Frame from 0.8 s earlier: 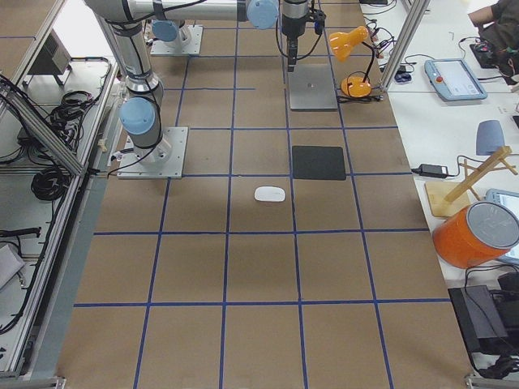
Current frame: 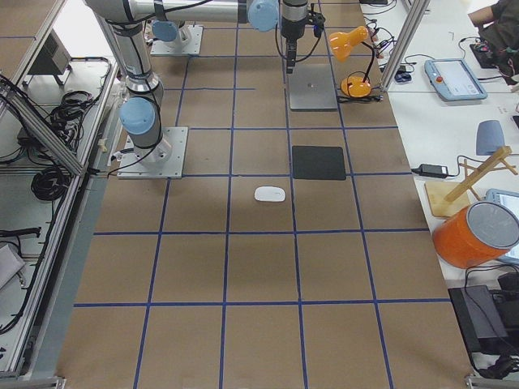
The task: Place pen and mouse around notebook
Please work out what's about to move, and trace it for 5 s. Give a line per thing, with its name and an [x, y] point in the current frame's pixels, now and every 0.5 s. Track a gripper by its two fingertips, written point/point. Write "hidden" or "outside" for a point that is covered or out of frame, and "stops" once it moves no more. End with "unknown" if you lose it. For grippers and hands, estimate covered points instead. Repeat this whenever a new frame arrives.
white computer mouse: [270, 194] [270, 194] [270, 194] [270, 194] [270, 194] [270, 194] [270, 195] [270, 197] [290, 181] [312, 164] [323, 155]
pink pen: hidden hidden [263, 14] [263, 14] [263, 14] [263, 14] [263, 12] [264, 11] [267, 24] [270, 38] [270, 54]
left gripper: outside outside outside outside [262, 12]/[262, 7] [260, 18]/[260, 12] [262, 15]/[262, 11] [263, 13]/[263, 9] [265, 25]/[268, 23] [268, 38]/[273, 38] [267, 52]/[274, 54]
right gripper: [289, 73]/[290, 66] [295, 103]/[295, 96] [298, 134]/[299, 126] [290, 167]/[291, 158] [282, 196]/[282, 186] [274, 201]/[275, 191] [274, 203]/[274, 192] [273, 206]/[273, 193] [293, 189]/[293, 177] [316, 171]/[316, 159] [326, 162]/[326, 150]

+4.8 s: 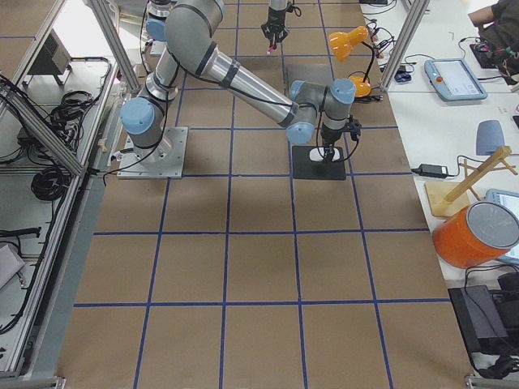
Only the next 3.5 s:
pink pen: [272, 46] [267, 63] [263, 78] [261, 83] [259, 87] stops
left gripper: [269, 45]/[276, 46] [265, 62]/[271, 64] [260, 78]/[268, 79] [258, 76]/[272, 80] [256, 75]/[275, 80] outside outside outside
right gripper: [328, 161]/[328, 150] [325, 162]/[325, 151] [322, 159]/[322, 148] [309, 119]/[309, 109] [298, 84]/[298, 76] [294, 73]/[294, 66] [291, 66]/[291, 59] [290, 69]/[290, 61]

